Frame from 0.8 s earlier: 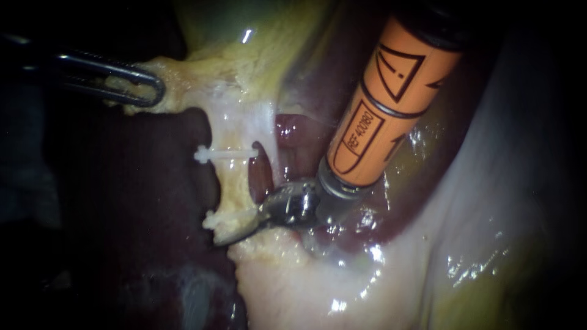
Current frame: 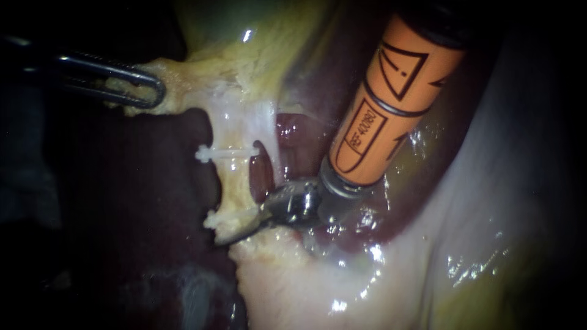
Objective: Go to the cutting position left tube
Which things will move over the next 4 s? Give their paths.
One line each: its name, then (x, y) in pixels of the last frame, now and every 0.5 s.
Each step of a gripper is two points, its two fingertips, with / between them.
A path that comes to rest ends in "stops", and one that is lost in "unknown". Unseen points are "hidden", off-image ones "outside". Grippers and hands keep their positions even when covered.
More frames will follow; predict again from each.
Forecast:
right gripper: (216, 244)/(226, 221) (220, 236)/(232, 207) (231, 224)/(239, 189) (241, 212)/(247, 171) (244, 192)/(251, 158) (223, 190)/(230, 162) (203, 195)/(209, 164) (185, 199)/(189, 165) (177, 196)/(177, 163)

